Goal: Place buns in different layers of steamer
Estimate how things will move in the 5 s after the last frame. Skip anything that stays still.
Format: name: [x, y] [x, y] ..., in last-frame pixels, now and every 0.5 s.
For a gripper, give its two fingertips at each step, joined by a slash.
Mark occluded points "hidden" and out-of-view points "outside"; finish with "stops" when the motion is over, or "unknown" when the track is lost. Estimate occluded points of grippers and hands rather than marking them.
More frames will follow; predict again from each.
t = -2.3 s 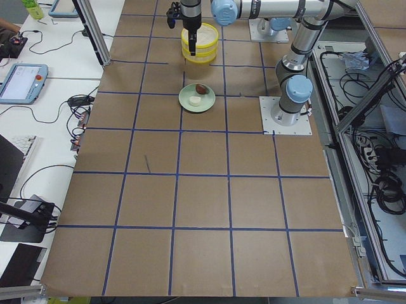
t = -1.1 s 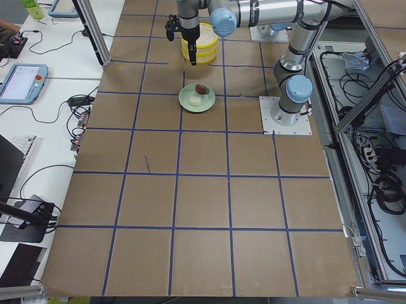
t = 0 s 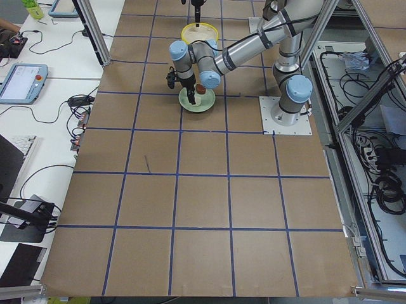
white bun: [195, 100] [195, 100] [194, 100] [193, 99] [192, 98] [191, 98] [191, 97] [190, 96] [186, 87] [186, 69] [192, 44]
yellow steamer layer: [200, 38] [200, 38] [200, 36] [199, 27] [199, 19] [199, 13] stops
robot's left gripper: [194, 104]/[193, 91] [193, 105]/[192, 92] [192, 104]/[191, 94] [190, 95]/[190, 94] [184, 92]/[184, 92] [190, 96]/[189, 91] [193, 100]/[192, 88] [192, 100]/[192, 91] [187, 90]/[187, 88] [186, 65]/[186, 64] [193, 40]/[192, 39]
robot's right gripper: [197, 27]/[198, 19] [199, 30]/[199, 23] [199, 27]/[199, 26] [197, 24]/[197, 24] [198, 11]/[198, 10] [200, 2]/[200, 1] stops

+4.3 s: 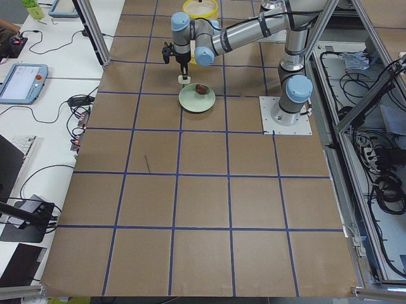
white bun: [184, 79] [190, 55] [194, 38] [197, 42] [199, 46] [199, 46] hidden hidden hidden hidden hidden
yellow steamer layer: [200, 12] [200, 12] [200, 12] [200, 12] [200, 12] hidden hidden [197, 36] stops
robot's left gripper: [186, 78]/[185, 77] [190, 48]/[190, 48] [194, 38]/[194, 37] [197, 43]/[193, 34] [198, 43]/[193, 31] [185, 54]/[184, 42] [189, 83]/[189, 72] [199, 93]/[198, 82] [202, 94]/[201, 83] [202, 94]/[201, 83] [201, 91]/[201, 88]
robot's right gripper: [201, 2]/[201, 1] [201, 2]/[201, 1] [201, 2]/[201, 1] [201, 2]/[201, 1] [201, 2]/[201, 2] [199, 6]/[199, 5] [196, 18]/[196, 17] [196, 26]/[196, 25] stops

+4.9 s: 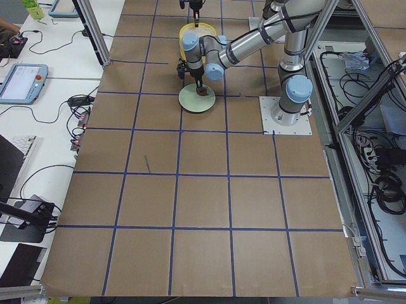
brown bun: [202, 91] [197, 85] [193, 79] [190, 72] [189, 61] [189, 49] [189, 36] [195, 41] [196, 42] stops
robot's left gripper: [202, 92]/[201, 87] [198, 88]/[198, 88] [192, 79]/[192, 79] [190, 69]/[190, 68] [190, 65]/[189, 64] [188, 56]/[187, 56] [190, 35]/[190, 35] [196, 31]/[195, 29] [197, 33]/[192, 22] [184, 46]/[184, 35] [187, 58]/[186, 45]
robot's right gripper: [197, 27]/[197, 26] [198, 28]/[198, 27] [199, 27]/[199, 27] [201, 27]/[201, 26] [200, 26]/[200, 23] [195, 13]/[195, 3] outside stops

